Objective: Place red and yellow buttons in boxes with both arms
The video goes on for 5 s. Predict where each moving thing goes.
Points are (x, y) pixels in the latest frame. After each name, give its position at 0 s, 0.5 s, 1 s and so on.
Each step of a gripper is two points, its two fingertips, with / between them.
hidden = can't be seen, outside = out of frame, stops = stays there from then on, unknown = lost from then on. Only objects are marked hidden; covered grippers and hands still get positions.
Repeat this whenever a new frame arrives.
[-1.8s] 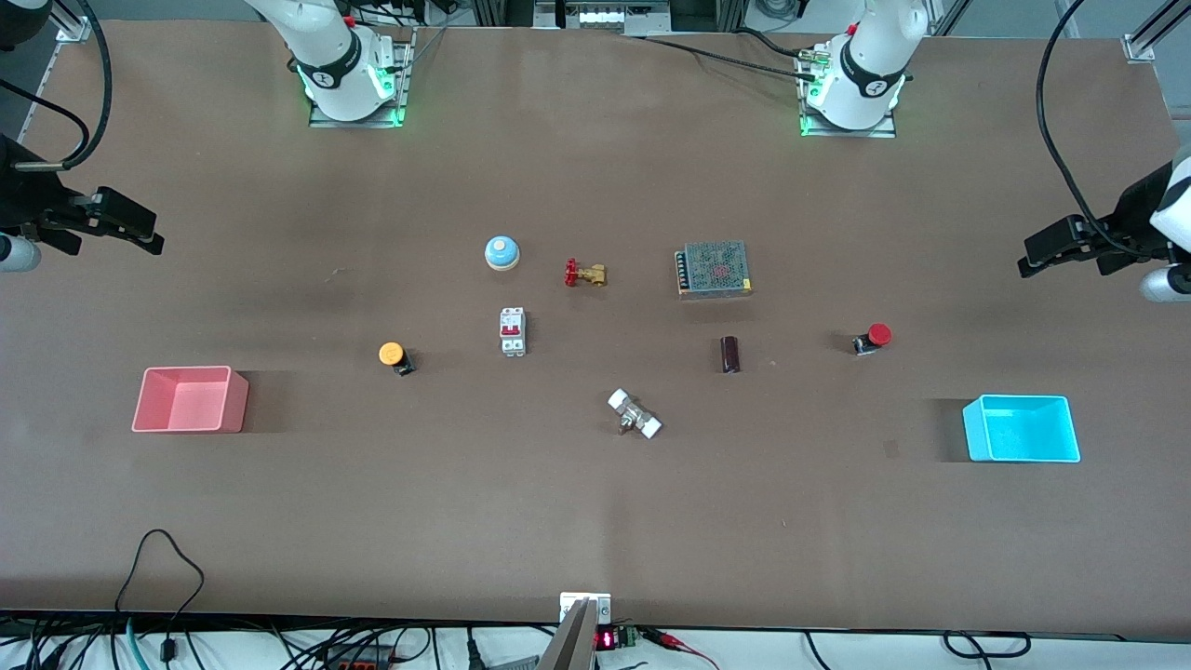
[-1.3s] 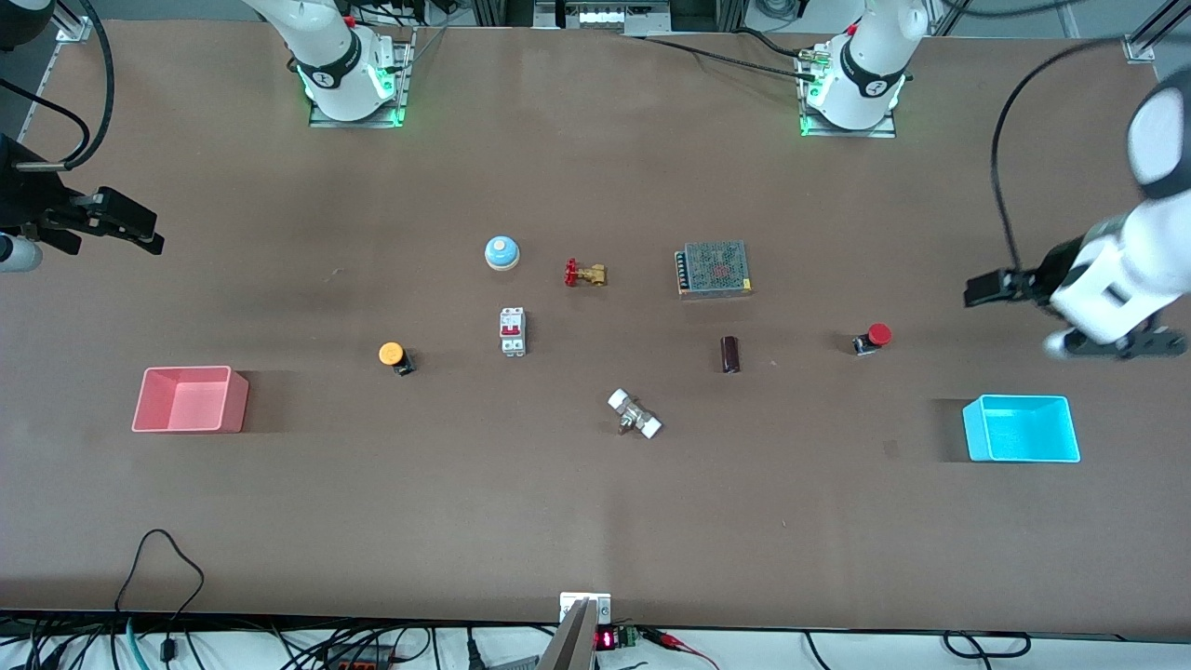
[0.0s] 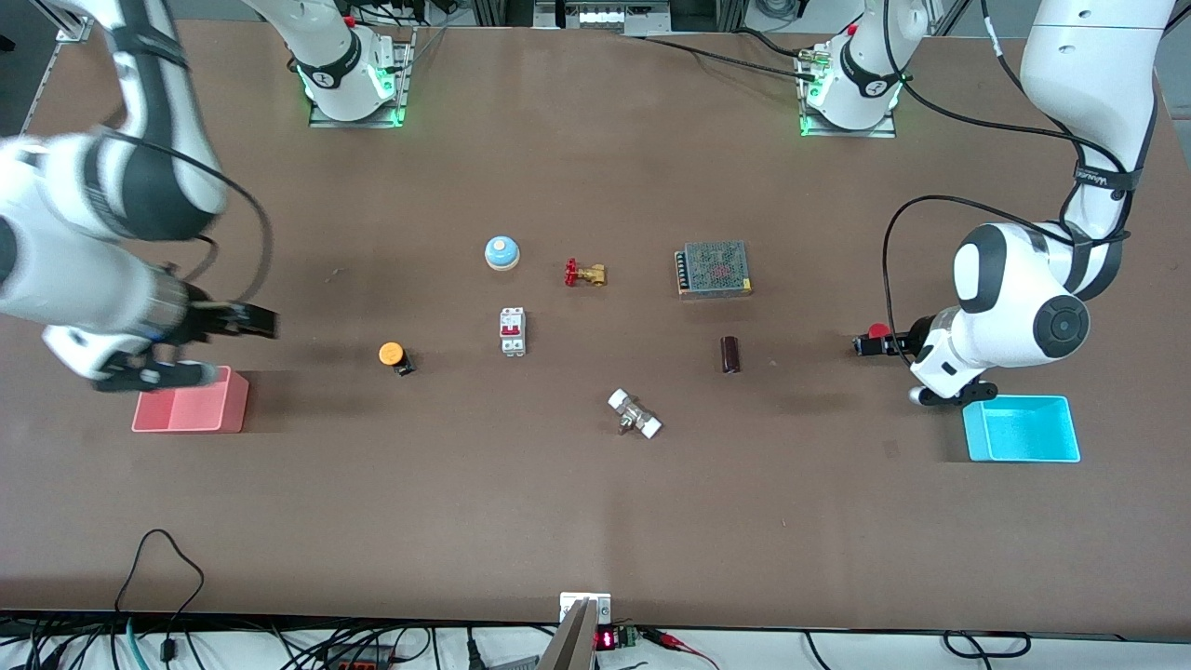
yellow push button: (394, 357) (394, 357) (394, 357) (394, 357) (394, 357) (394, 357) (391, 358) (358, 363) (183, 363) (147, 392) (172, 405)
red push button: (873, 339) (873, 339) (873, 339) (873, 339) (901, 347) (984, 372) (1027, 397) (1041, 416) (1036, 423) (1024, 423) (1017, 423)
robot's left gripper: (863, 348)/(909, 344) (857, 344)/(902, 336) (851, 337)/(895, 329) (857, 334)/(879, 330) (877, 349)/(897, 345) (968, 366)/(989, 360) (1009, 392)/(1031, 389) (1021, 411)/(1043, 410) (1020, 421)/(1042, 419) (1004, 419)/(1024, 418) (997, 418)/(1020, 416)
robot's right gripper: (212, 337)/(273, 332) (326, 356)/(379, 343) (349, 366)/(399, 353) (366, 370)/(415, 357) (375, 366)/(422, 354) (382, 368)/(416, 358) (391, 367)/(409, 362) (360, 375)/(380, 370) (155, 372)/(180, 363) (135, 404)/(158, 394) (170, 418)/(190, 409)

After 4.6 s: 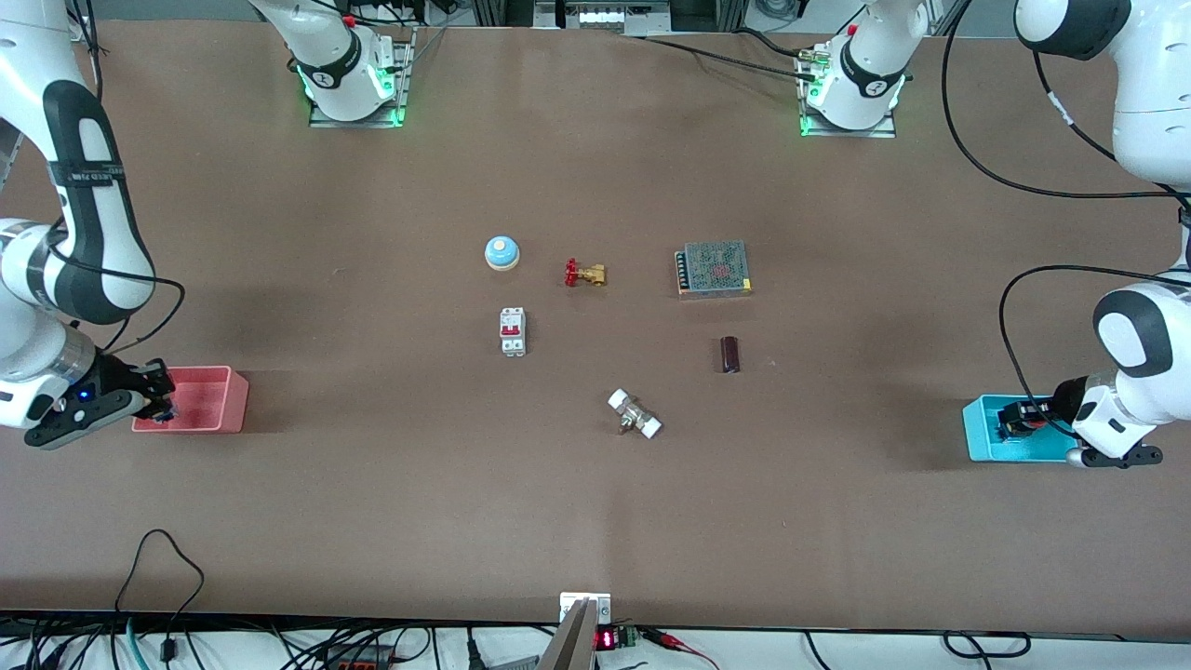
yellow push button: (151, 402) (180, 406) (186, 403) (192, 400) stops
robot's left gripper: (1001, 418)/(1021, 417) (995, 418)/(1024, 417) (1008, 423)/(1056, 422) (997, 400)/(1058, 408) (985, 361)/(1053, 362) (1028, 333)/(1093, 331) (1022, 302)/(1089, 300) (1030, 298)/(1099, 295) stops
robot's right gripper: (146, 412)/(167, 402) (177, 417)/(196, 408) (190, 412)/(209, 403) (195, 408)/(213, 399) (188, 409)/(220, 394) (183, 412)/(218, 396) (169, 415)/(205, 398) (148, 401)/(186, 384) (145, 343)/(205, 325) (178, 308)/(250, 301) (138, 299)/(212, 298)

